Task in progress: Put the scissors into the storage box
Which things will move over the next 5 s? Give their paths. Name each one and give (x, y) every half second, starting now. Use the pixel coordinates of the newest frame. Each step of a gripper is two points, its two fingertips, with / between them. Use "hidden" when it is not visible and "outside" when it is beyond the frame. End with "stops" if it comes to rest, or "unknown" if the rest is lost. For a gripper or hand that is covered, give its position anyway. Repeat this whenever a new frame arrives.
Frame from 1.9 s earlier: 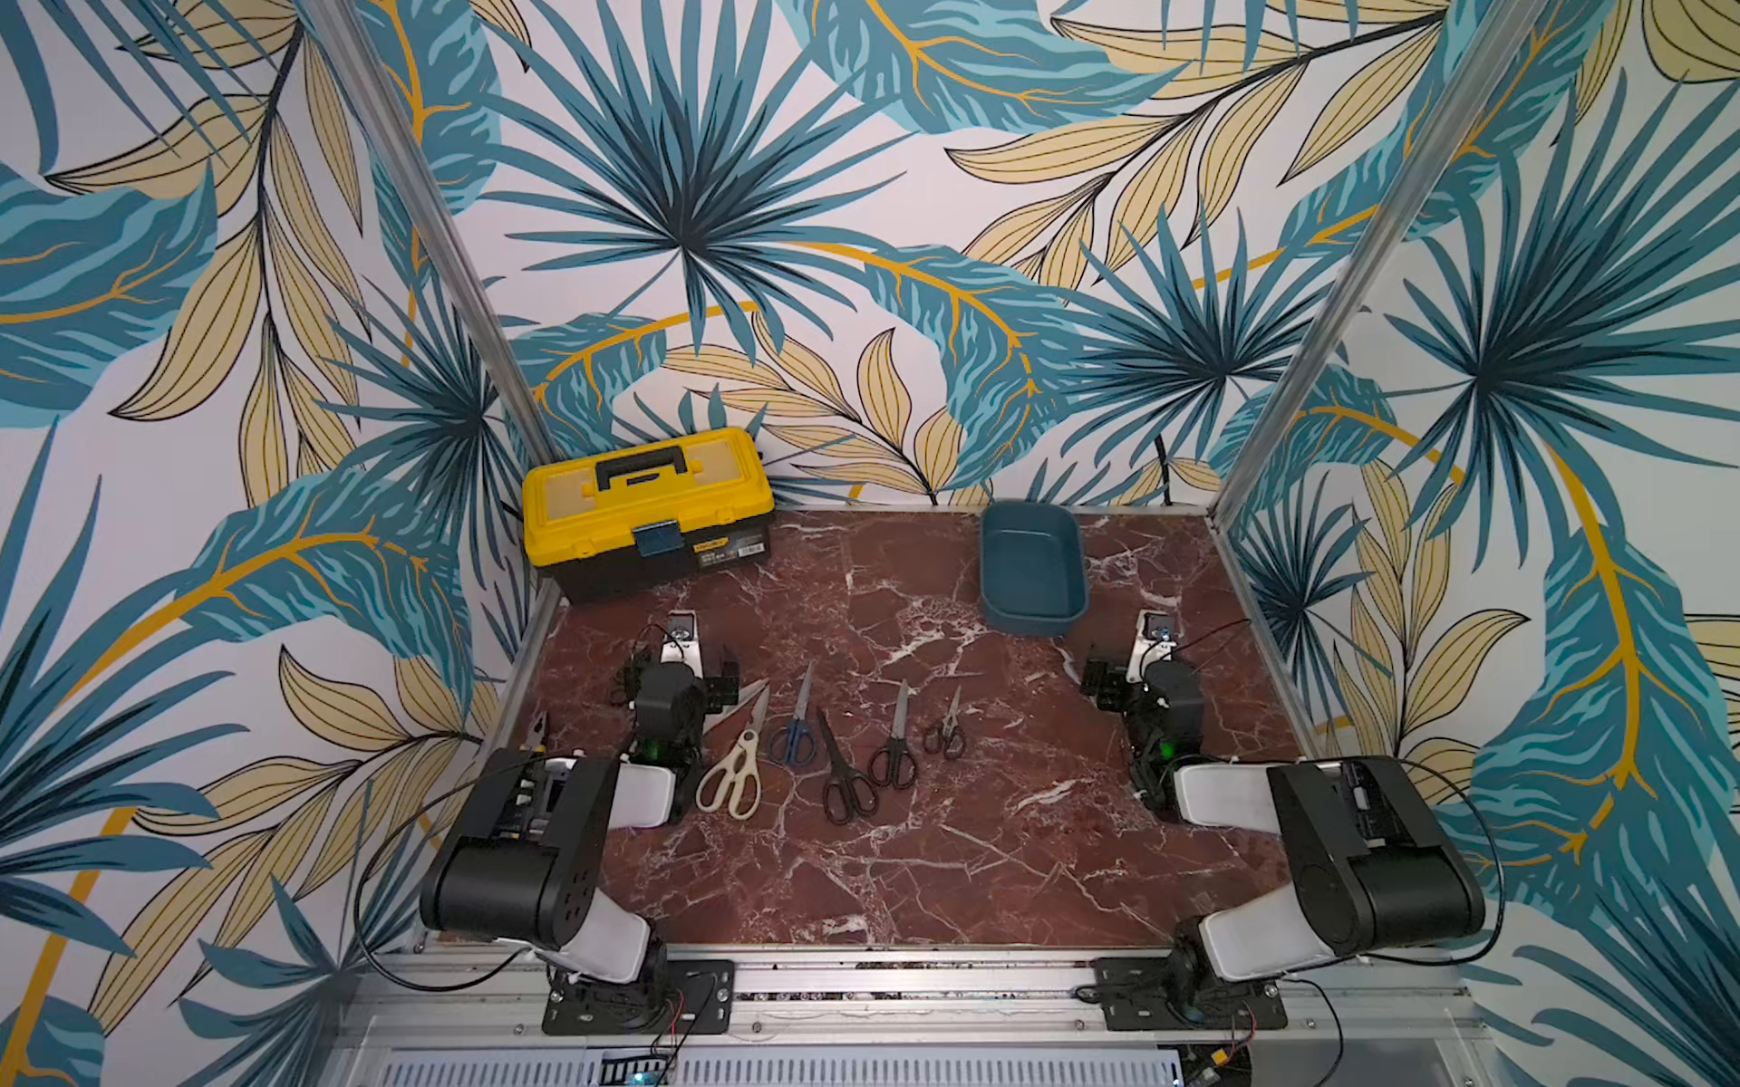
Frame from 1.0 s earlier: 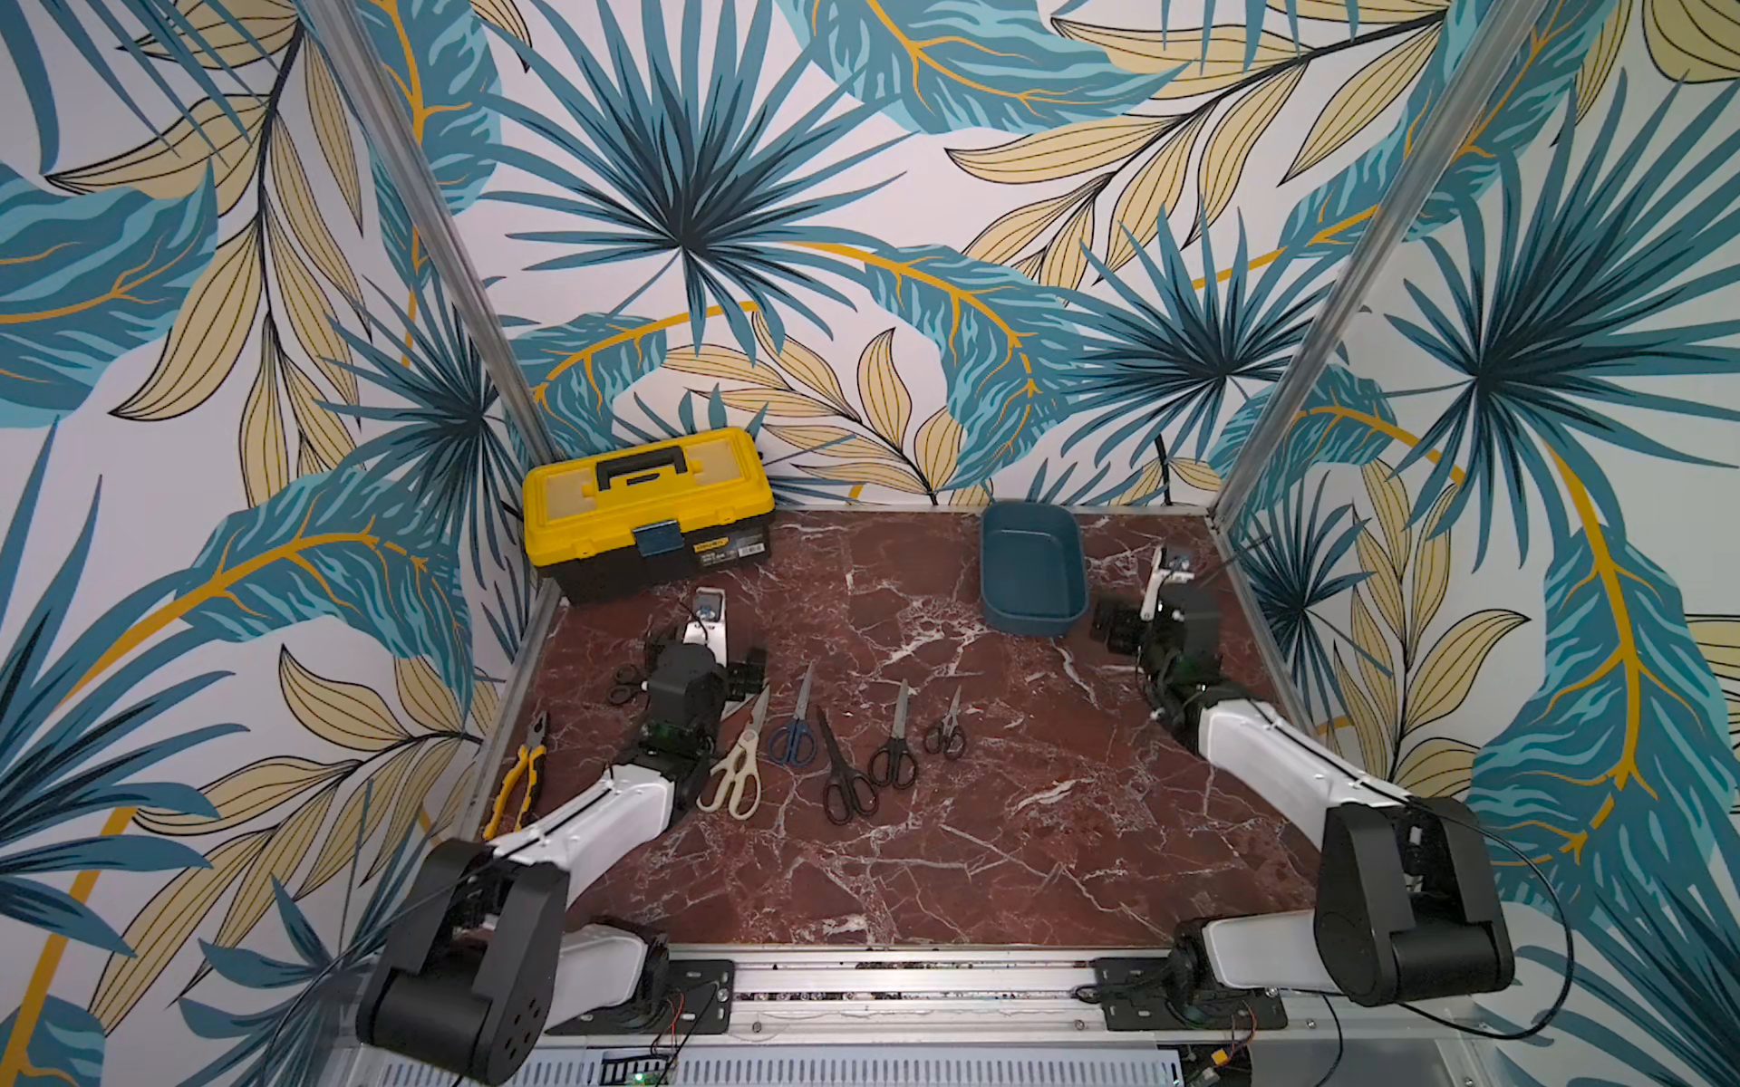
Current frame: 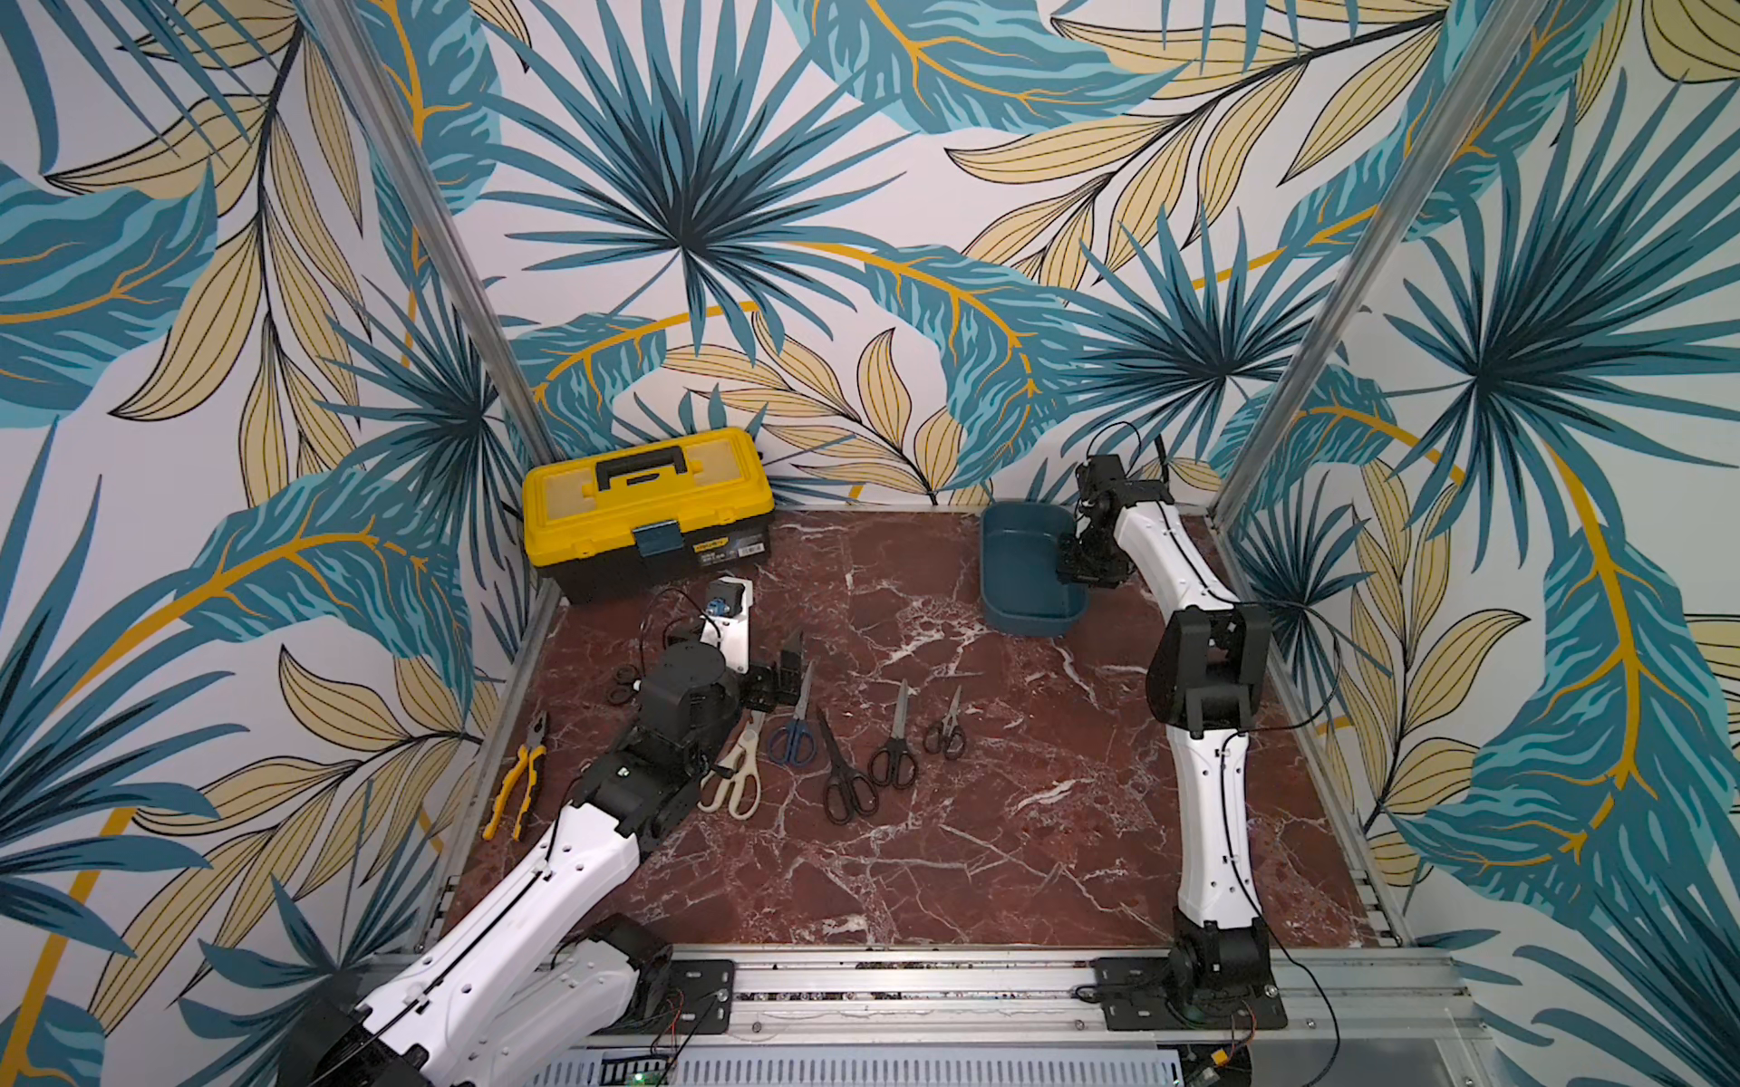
teal storage box: (1033, 565) (1030, 587) (1044, 671) (1045, 690) stops
left gripper: (704, 644)/(794, 641) (698, 643)/(788, 641) (694, 653)/(784, 650) (693, 661)/(783, 661) (693, 672)/(783, 670) (704, 702)/(788, 699) (718, 736)/(794, 734) stops
right gripper: (1066, 571)/(1098, 573) (1072, 599)/(1091, 599) (1092, 684)/(1111, 684) (1091, 710)/(1113, 710) (1082, 688)/(1121, 688) (1012, 703)/(1055, 703) (927, 728)/(971, 728) (921, 732)/(960, 732) stops

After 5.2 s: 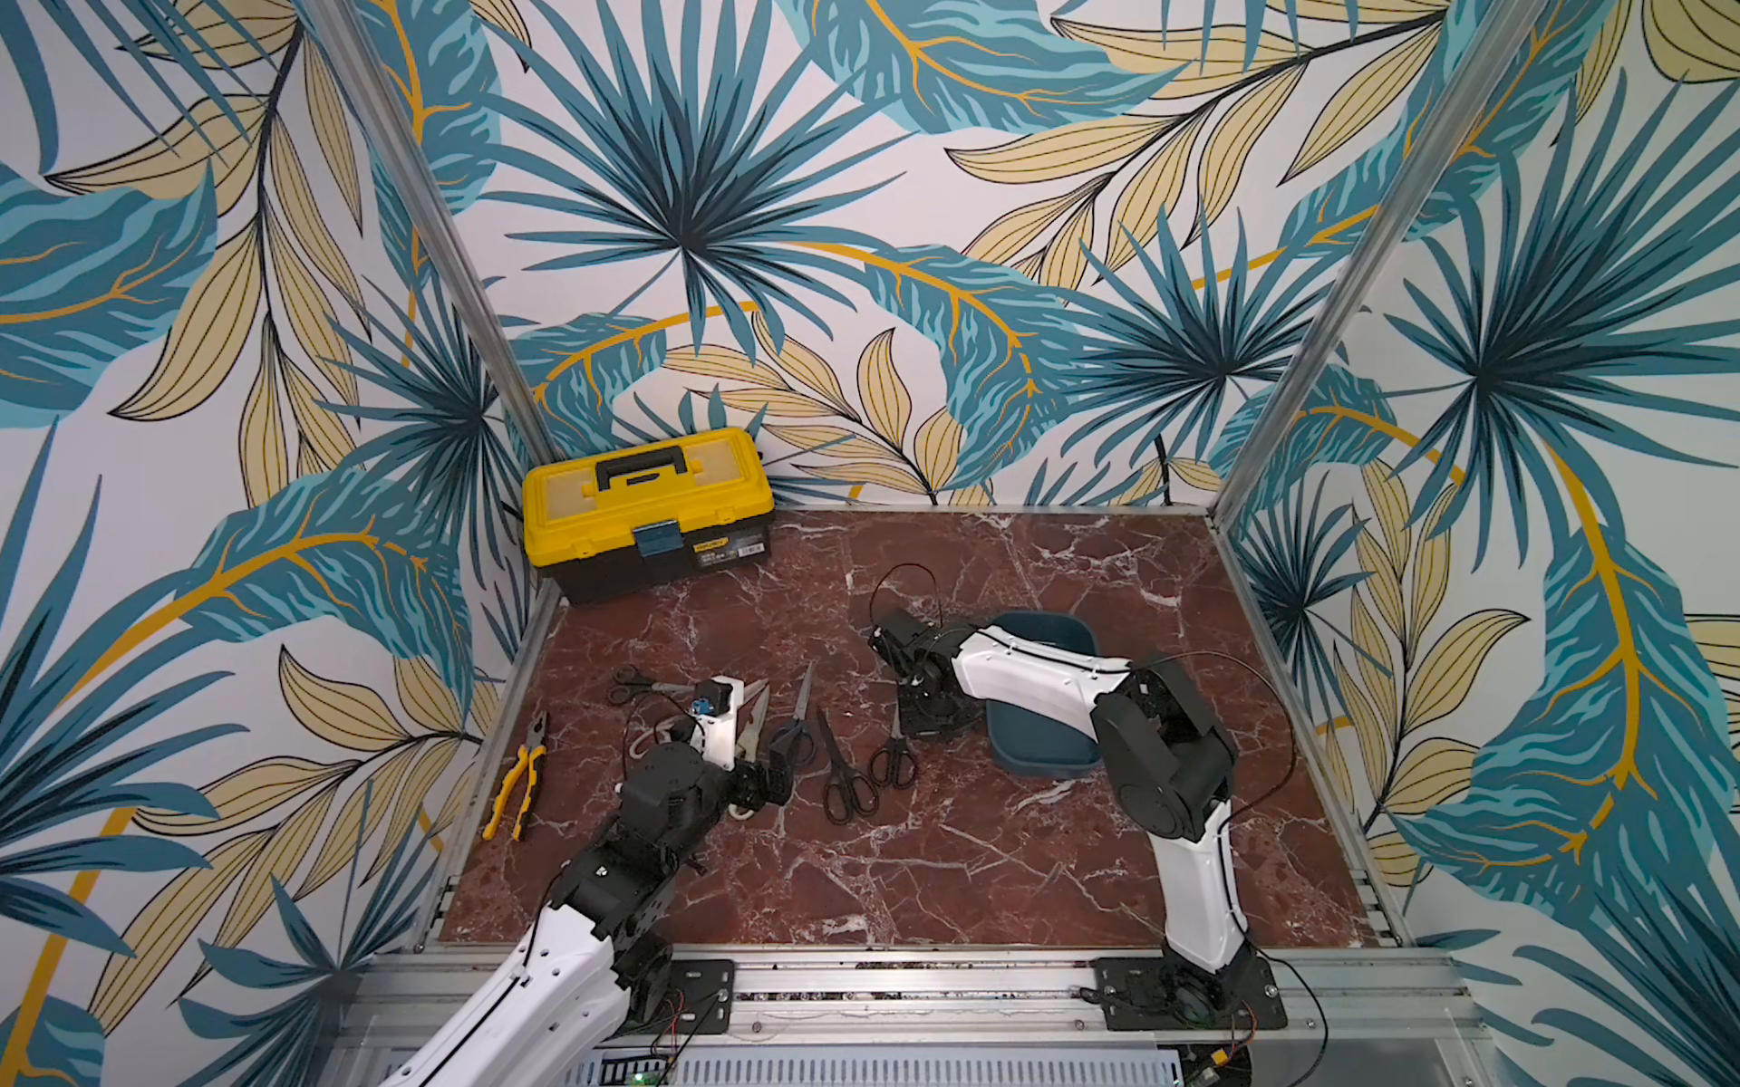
small black scissors: (938, 715) (938, 715) (938, 715) (938, 714) (940, 709) (945, 698) (956, 677) (1037, 683) (1041, 705) (1039, 709) hidden
right gripper: (922, 728)/(946, 728) (930, 685)/(971, 685) (919, 723)/(960, 720) (923, 722)/(951, 719) (927, 717)/(950, 716) (934, 707)/(953, 707) (945, 687)/(964, 687) (1029, 694)/(1048, 694) (1014, 703)/(1044, 703) (933, 703)/(977, 702) (872, 753)/(914, 750)

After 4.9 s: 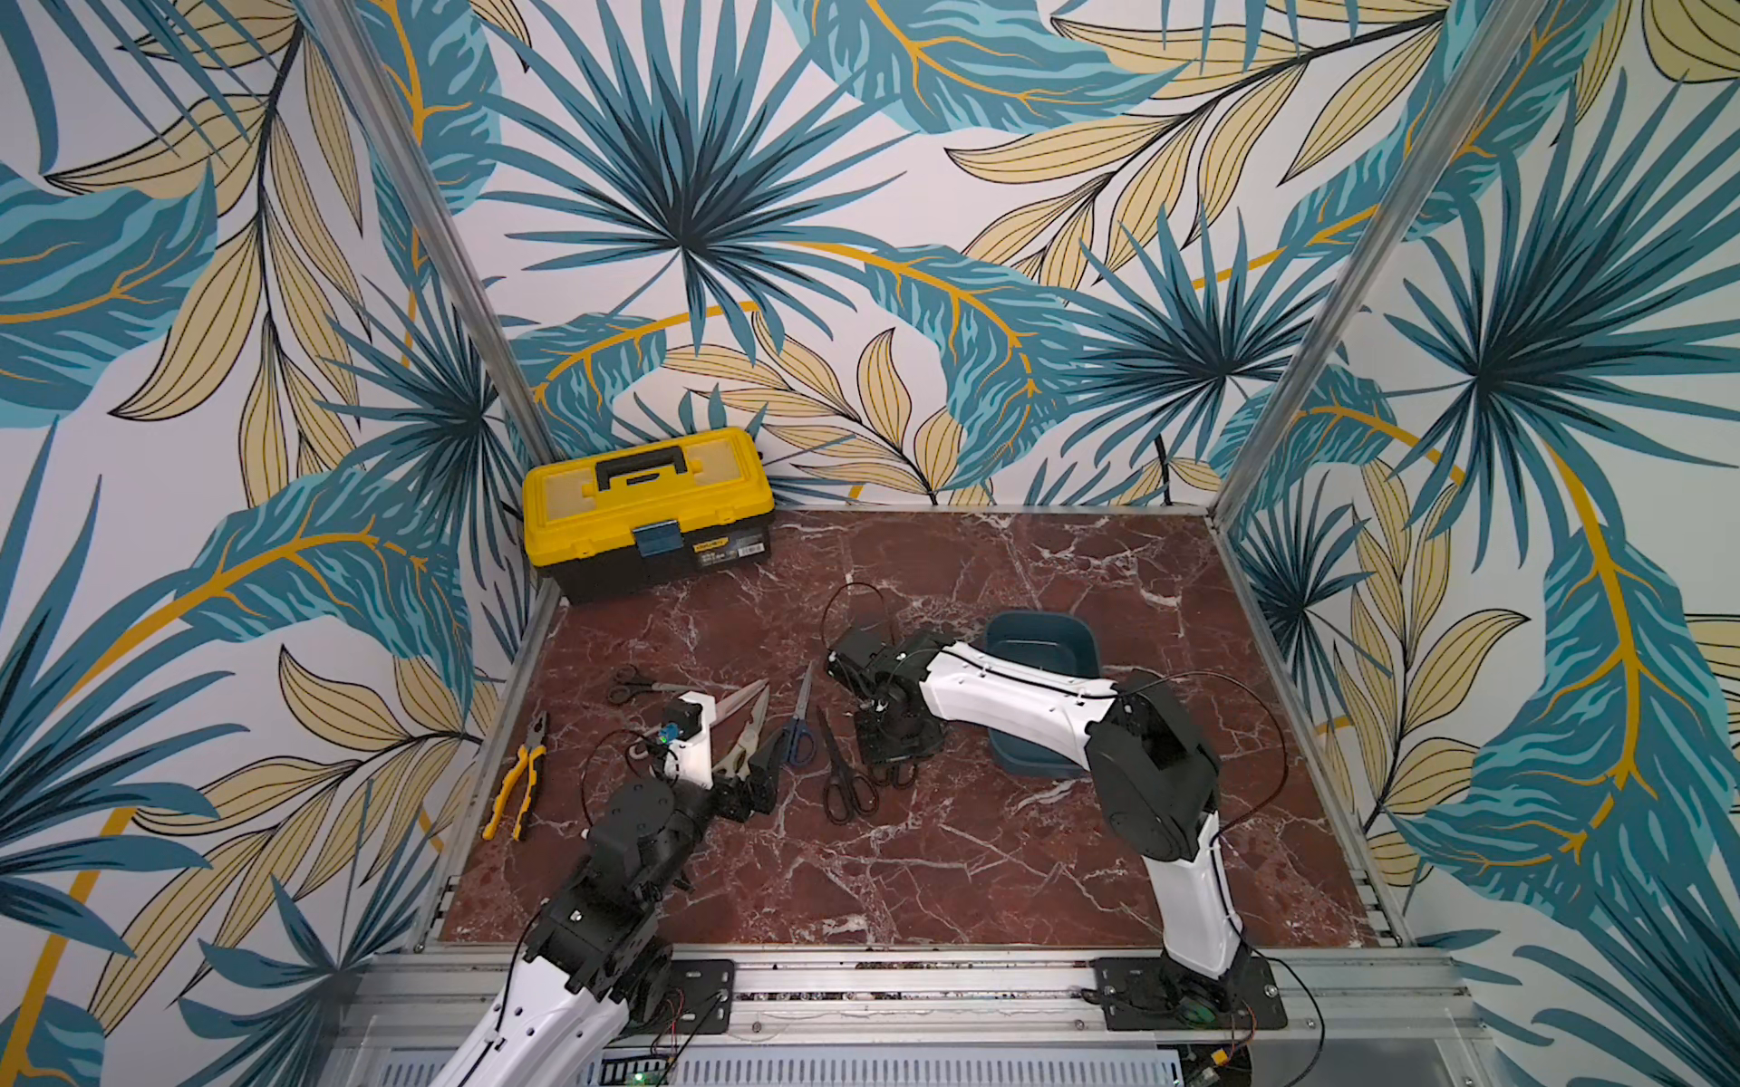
black-handled scissors with silver blades: (895, 742) (892, 739) (901, 723) (918, 677) (1052, 657) (1042, 691) stops
left gripper: (734, 739)/(783, 745) (734, 739)/(783, 745) (734, 739)/(783, 745) (732, 737)/(781, 743) (843, 710)/(894, 715) (881, 724)/(933, 727) (785, 701)/(831, 700) (701, 693)/(738, 687) (699, 711)/(730, 708) stops
right gripper: (870, 753)/(916, 750) (880, 753)/(904, 750) (892, 737)/(914, 734) (910, 693)/(932, 690) (1043, 673)/(1065, 673) (1032, 705)/(1056, 705) (997, 699)/(1040, 697) (895, 726)/(939, 720) (838, 769)/(884, 761) (837, 780)/(862, 771) (839, 771)/(861, 763)

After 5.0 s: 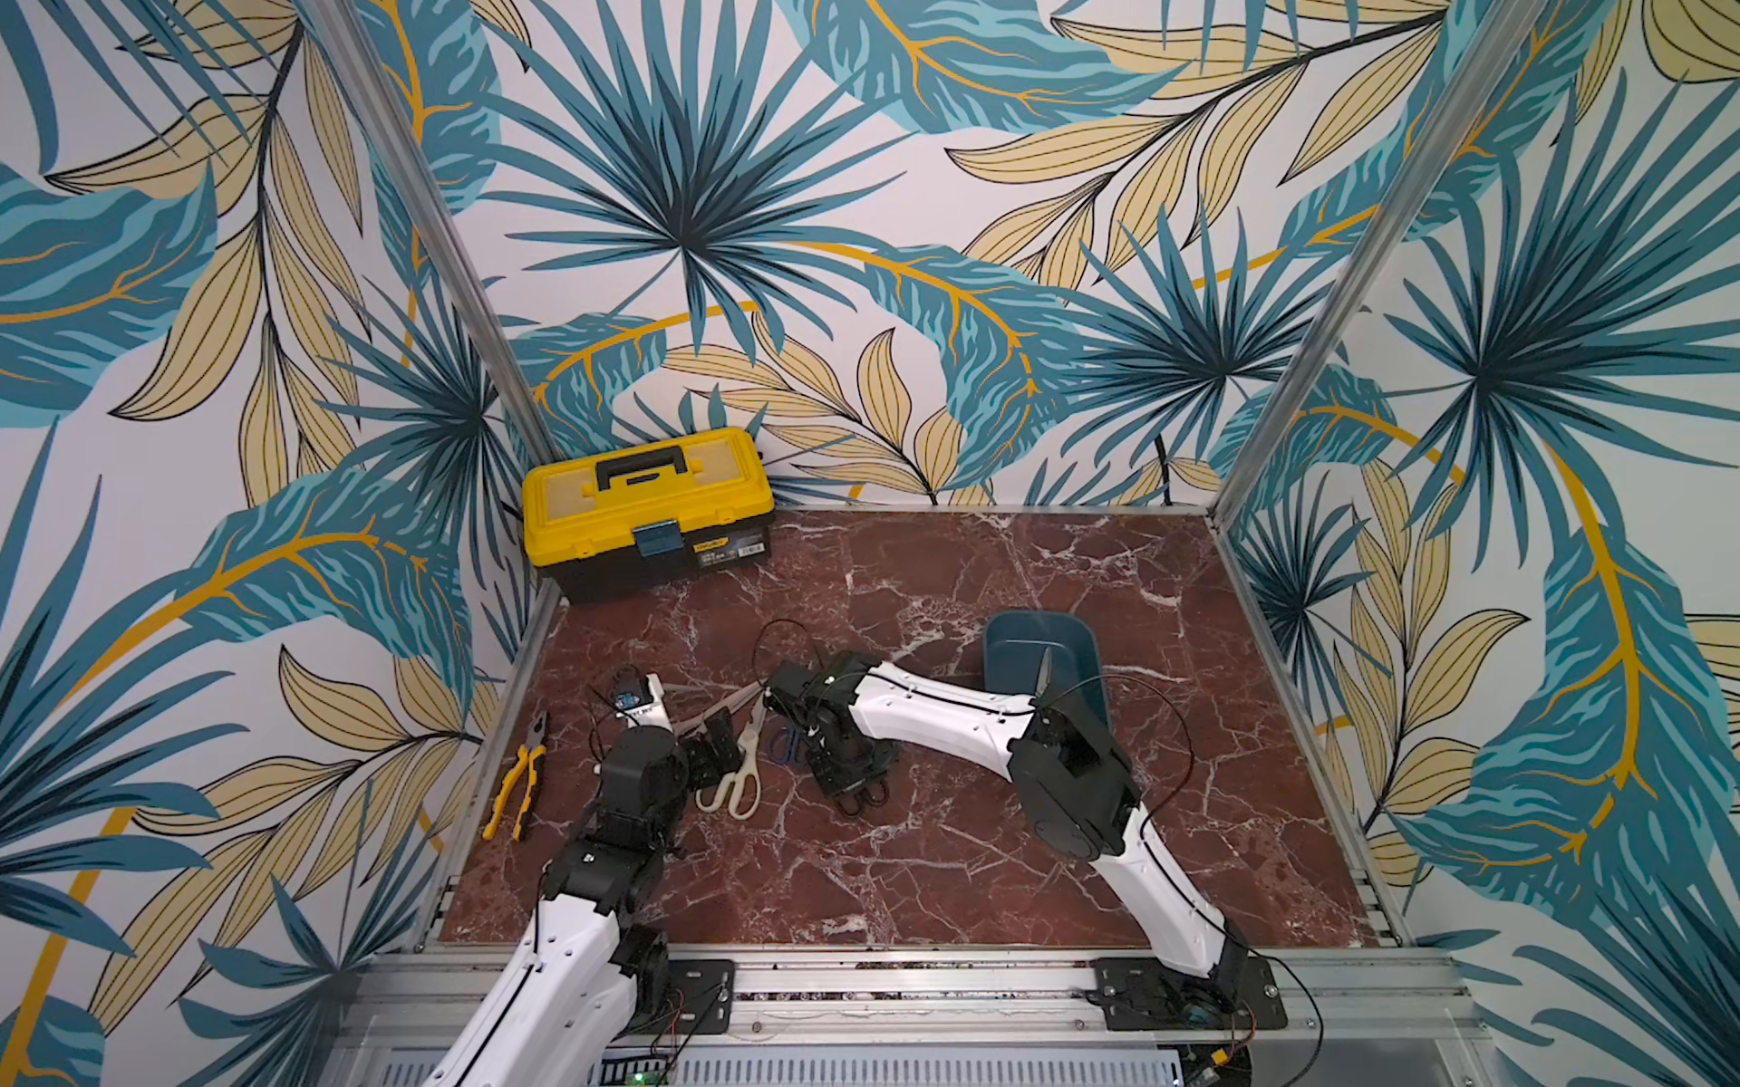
large all-black scissors: (845, 764) (867, 709) (1025, 669) (1055, 690) stops
blue-handled scissors: (797, 723) (797, 723) (797, 723) (797, 723) hidden (797, 723) (797, 723) (797, 723) (830, 705) (881, 691) (983, 656)
left gripper: (699, 715)/(729, 712) (731, 704)/(775, 696) (884, 761)/(935, 758) (903, 760)/(953, 753) (838, 715)/(882, 704) (723, 686)/(754, 679) (695, 705)/(720, 702) (696, 714)/(720, 711) (709, 717)/(736, 715) (778, 718)/(811, 713) (868, 731)/(907, 725)
right gripper: (837, 774)/(859, 766) (859, 723)/(881, 717) (1017, 679)/(1039, 679) (1042, 692)/(1068, 692) (1021, 689)/(1064, 688) (920, 689)/(964, 683) (791, 736)/(835, 728) (783, 739)/(809, 734) (821, 721)/(843, 716) (872, 709)/(894, 704) (972, 672)/(994, 670)

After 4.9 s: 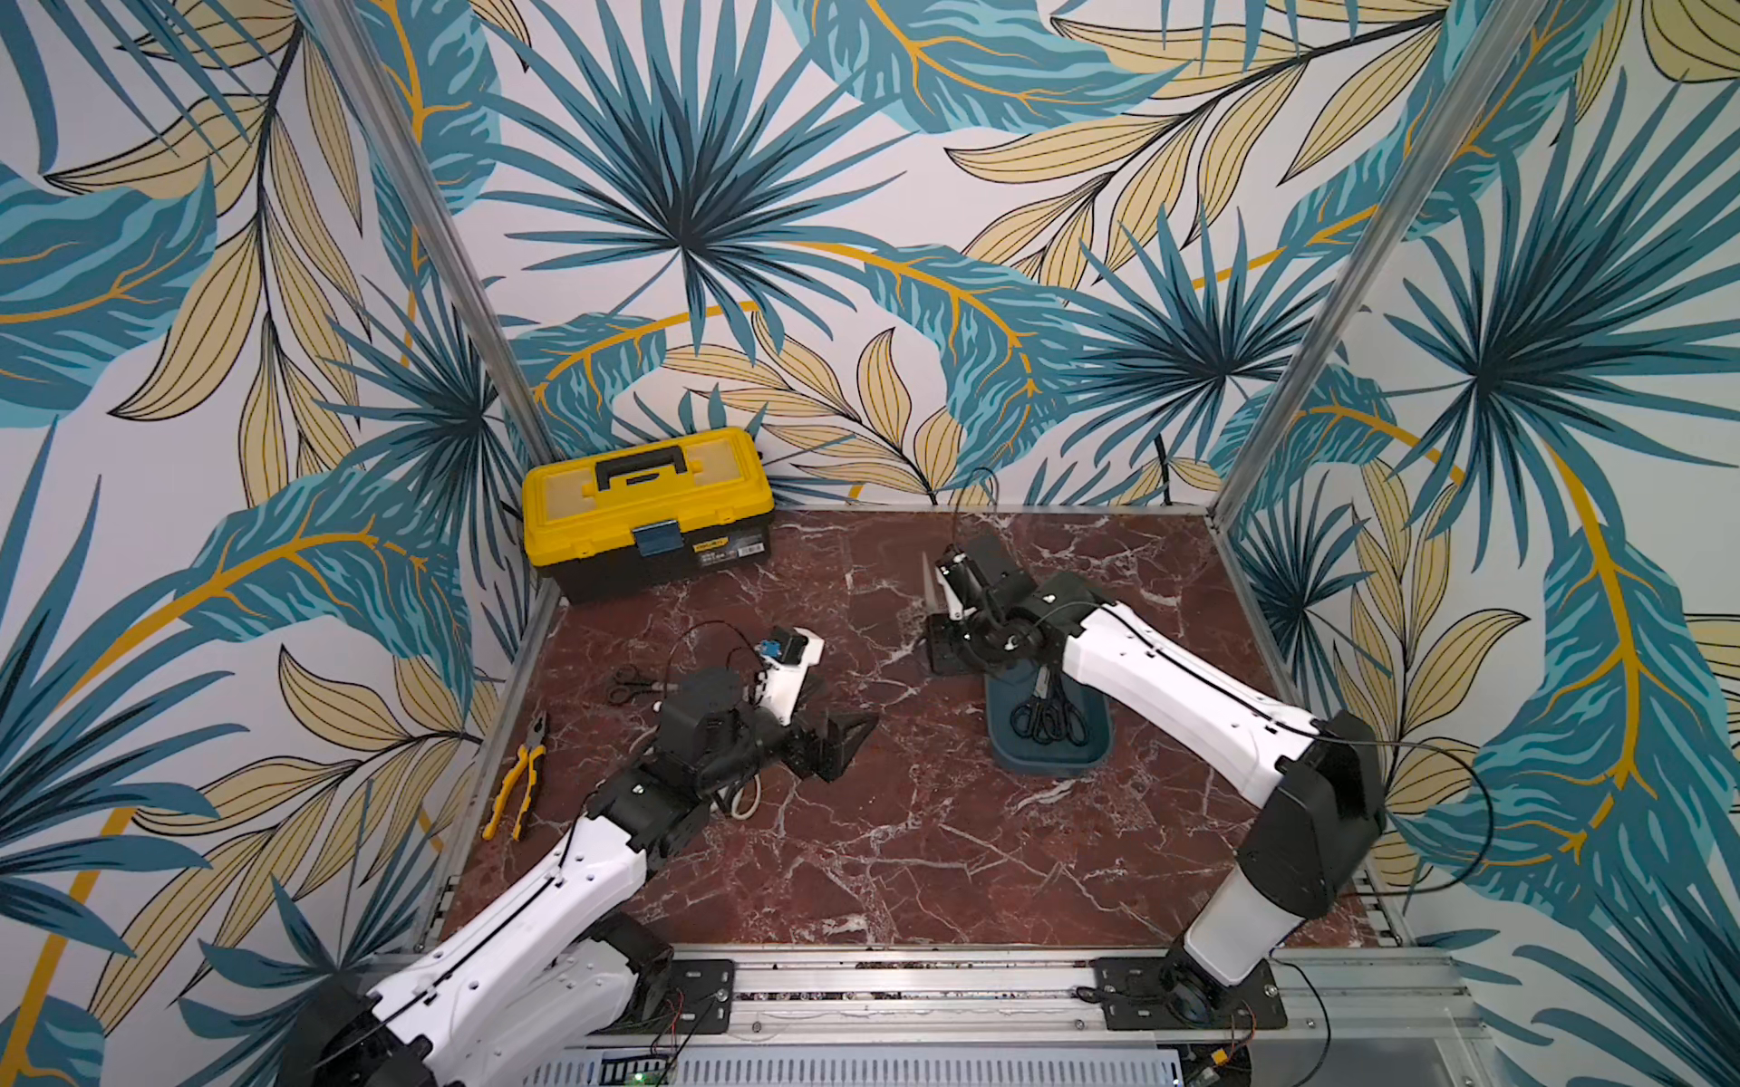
teal storage box: (1044, 690) (1044, 690) (1044, 690) (1044, 690) (1008, 690) (944, 692) (927, 693) stops
small black scissors: (1039, 709) (1039, 709) (1039, 709) (1039, 709) (1002, 709) (938, 711) (922, 712) stops
black-handled scissors with silver blades: (1039, 698) (1039, 698) (1039, 698) (1039, 698) (1006, 698) (944, 700) (927, 701) stops
large all-black scissors: (1058, 701) (1058, 701) (1058, 701) (1058, 701) (1025, 703) (963, 704) (946, 704) stops
blue-handled scissors: (957, 647) (1052, 682) (1030, 691) (1019, 696) (985, 697) (922, 700) (905, 701) stops
left gripper: (840, 726)/(878, 717) (943, 747)/(984, 747) (884, 707)/(919, 701) (816, 696)/(847, 690) (757, 709)/(788, 704) (723, 744)/(766, 742) (707, 771)/(759, 773) stops
right gripper: (946, 663)/(968, 660) (1041, 696)/(1066, 696) (1080, 679)/(1118, 681) (1093, 680)/(1129, 681) (1053, 689)/(1077, 689) (990, 690)/(1012, 690) (977, 684)/(1015, 684) (1011, 650)/(1060, 652) (1029, 642)/(1078, 644) (1035, 641)/(1084, 644) (1026, 656)/(1075, 657)

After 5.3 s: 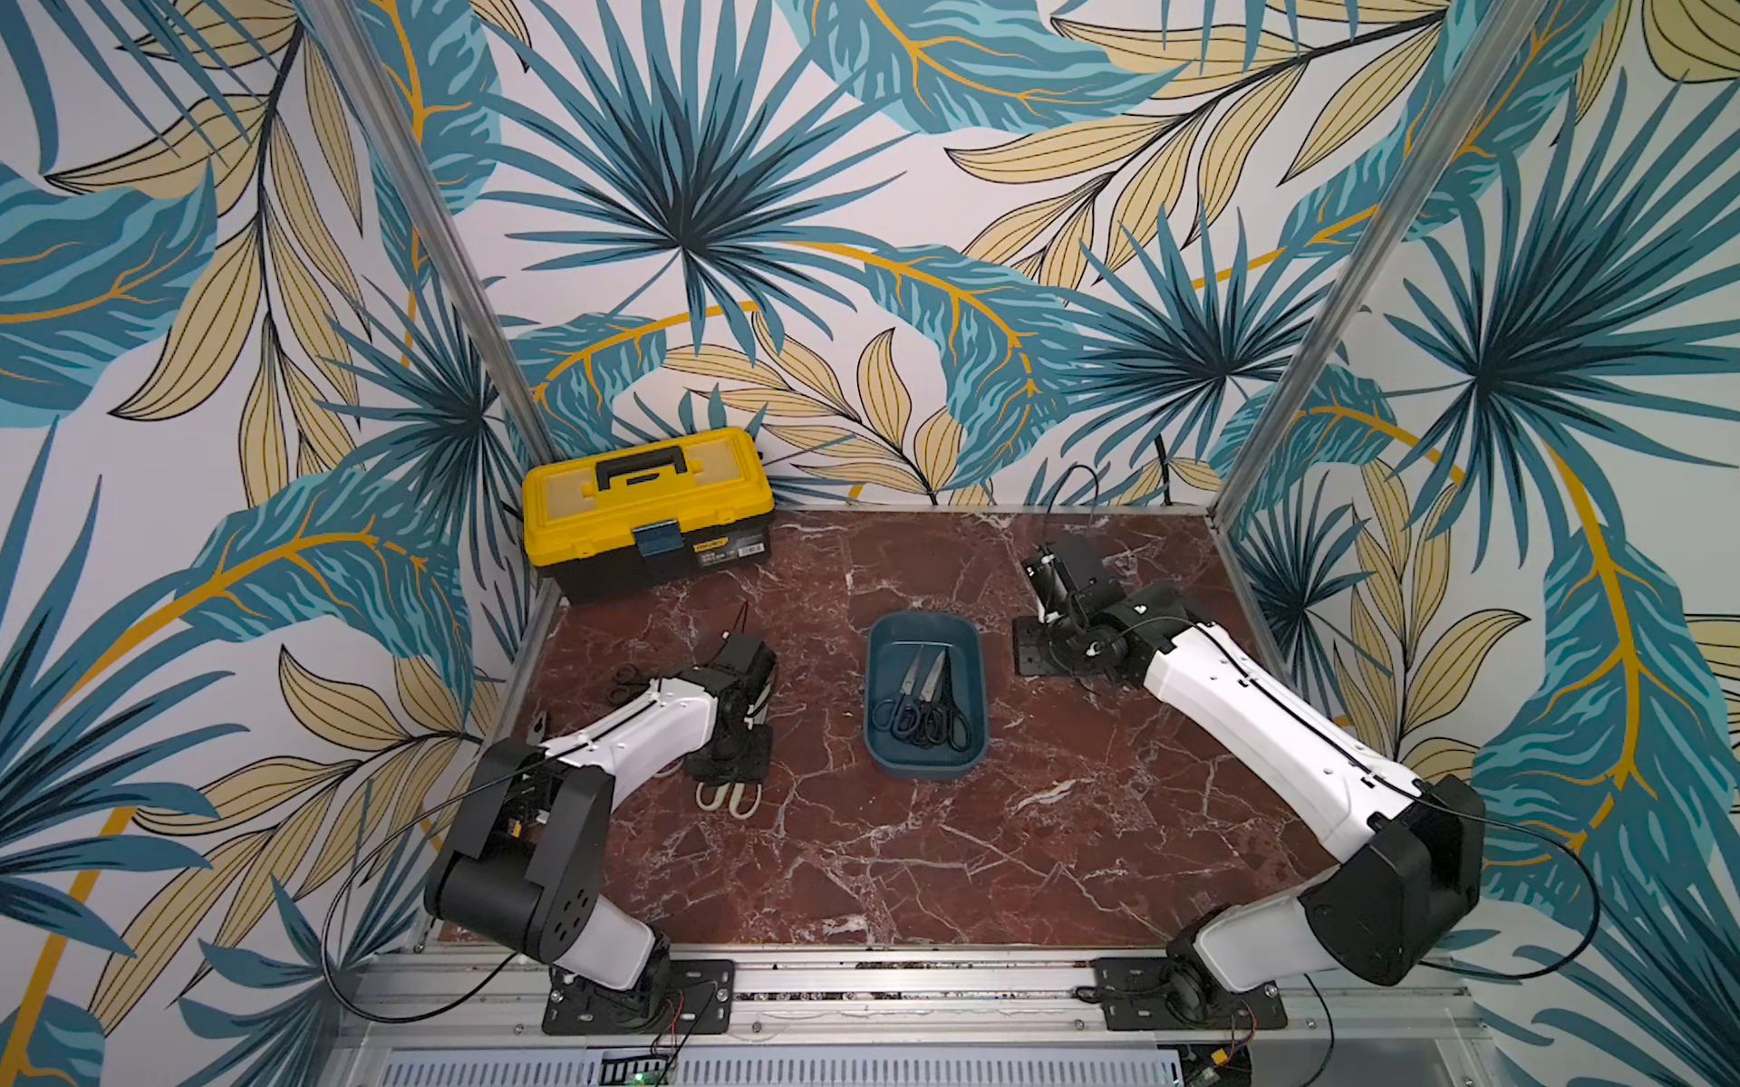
cream-handled scissors: (737, 761) (738, 760) (741, 754) (782, 709) (888, 691) (937, 707) stops
left gripper: (710, 774)/(758, 774) (719, 776)/(752, 776) (727, 773)/(752, 773) (769, 728)/(794, 728) (877, 710)/(901, 710) (912, 711)/(951, 711) (768, 691)/(820, 688) (657, 708)/(713, 701) (644, 742)/(701, 735) (663, 749)/(714, 746) (650, 754)/(692, 749)
right gripper: (1019, 666)/(1069, 666) (957, 704)/(1003, 698) (943, 706)/(990, 701) (964, 696)/(1011, 693) (1009, 684)/(1058, 684) (1016, 685)/(1065, 685) (962, 701)/(1009, 698) (911, 719)/(957, 715) (894, 727)/(941, 723) (903, 721)/(949, 716) (909, 718)/(956, 713)

